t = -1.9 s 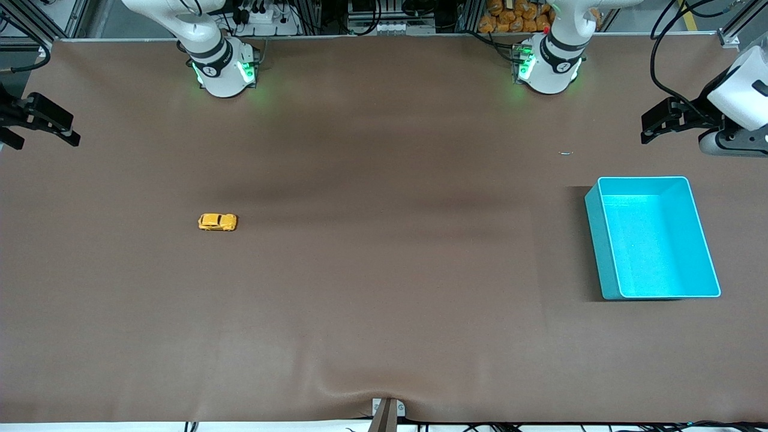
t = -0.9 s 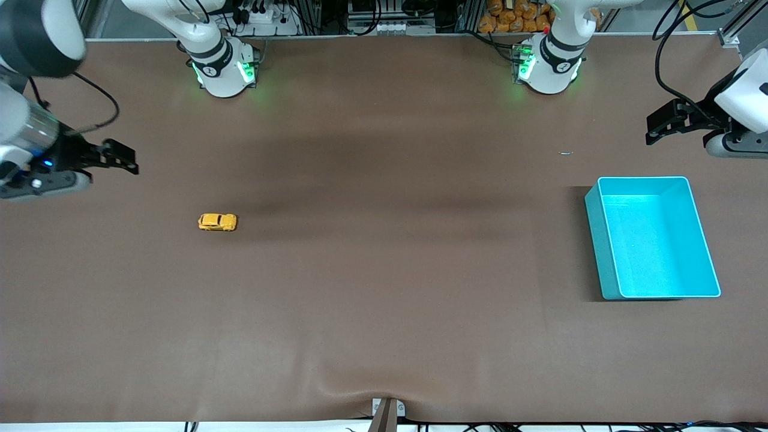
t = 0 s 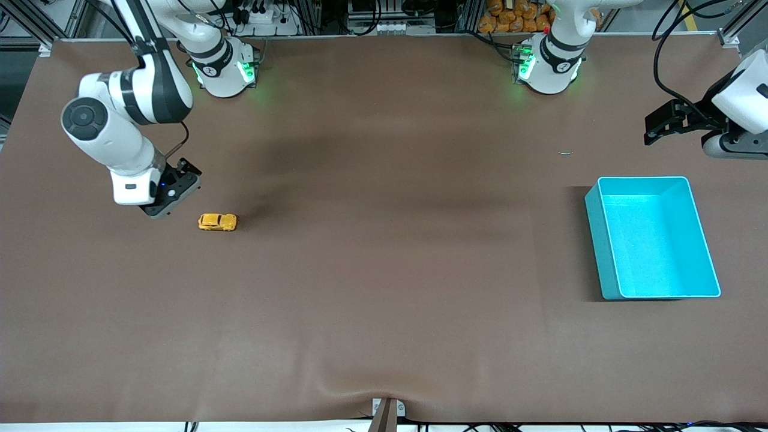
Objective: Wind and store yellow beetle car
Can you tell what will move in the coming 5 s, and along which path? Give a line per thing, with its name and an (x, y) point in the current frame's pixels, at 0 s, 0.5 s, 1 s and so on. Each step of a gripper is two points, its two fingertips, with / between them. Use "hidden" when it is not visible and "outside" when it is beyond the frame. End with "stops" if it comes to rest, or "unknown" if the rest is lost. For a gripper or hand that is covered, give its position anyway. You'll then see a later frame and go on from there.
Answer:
yellow beetle toy car: (217, 222) (217, 222) (217, 222) (217, 222) (217, 222) (213, 221) (200, 221) (181, 222) (171, 222) (184, 222) (204, 222)
robot's left gripper: (648, 141)/(700, 143) (645, 144)/(698, 147) (633, 159)/(685, 164) stops
robot's right gripper: (167, 211)/(195, 187) (191, 224)/(206, 195) (204, 229)/(212, 201) (214, 228)/(218, 210) (215, 227)/(217, 213) (213, 227)/(215, 213) (195, 228)/(197, 214) (176, 228)/(179, 215) (161, 229)/(164, 215) (153, 232)/(156, 216) (129, 238)/(135, 208)

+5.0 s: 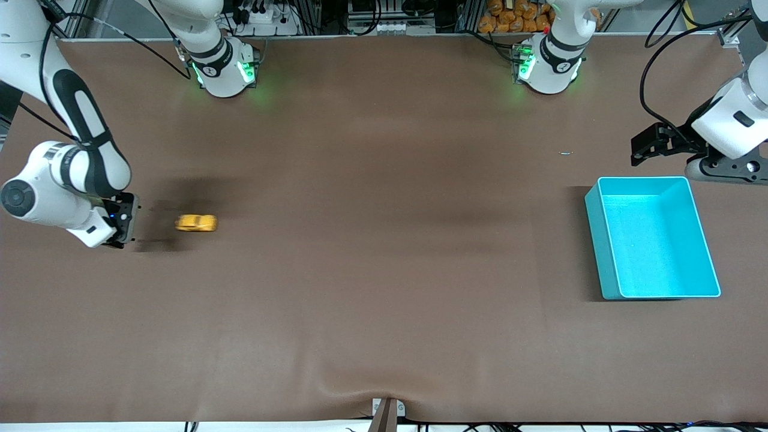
yellow beetle toy car: (196, 222) (335, 215) (475, 207) (564, 203) (564, 203) (564, 203) (564, 203) (564, 202) (570, 204) (595, 213) (620, 223)
robot's left gripper: (635, 161)/(686, 166) (635, 162)/(686, 166) (635, 162)/(686, 166) (627, 182)/(671, 172) (604, 186)/(633, 162) (577, 186)/(592, 157) (564, 208)/(566, 178) (562, 213)/(559, 185) (566, 212)/(563, 195) (556, 216)/(554, 202) (597, 232)/(596, 216)
robot's right gripper: (130, 238)/(136, 208) (113, 235)/(122, 204) (96, 235)/(109, 203) (76, 232)/(94, 201) (49, 231)/(82, 201) (42, 195)/(92, 182) (12, 155)/(67, 151) (29, 148)/(82, 145) (36, 147)/(88, 144) stops

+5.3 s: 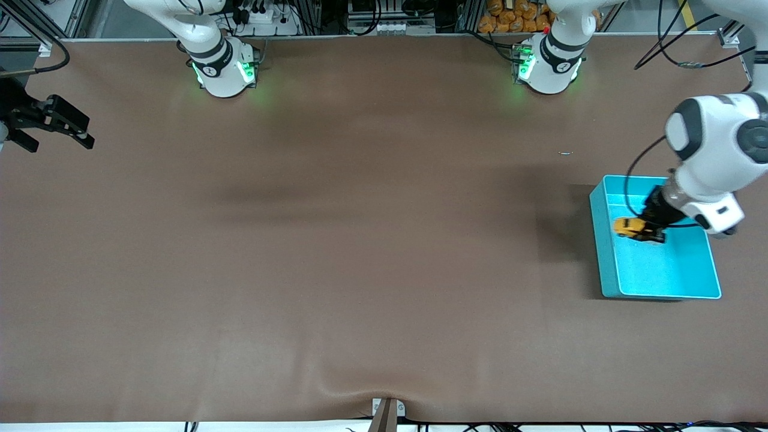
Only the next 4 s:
yellow beetle toy car: (634, 228) (651, 238) stops
robot's left gripper: (638, 239)/(639, 223) (648, 245)/(656, 232) (650, 244)/(665, 240) (647, 238)/(663, 237) (652, 242)/(686, 242) (658, 222)/(701, 225) (648, 182)/(698, 186) (647, 147)/(698, 150) (649, 140)/(701, 143)
robot's right gripper: (39, 148)/(91, 145) (49, 151)/(100, 146) (53, 150)/(104, 146) (57, 152)/(107, 147) stops

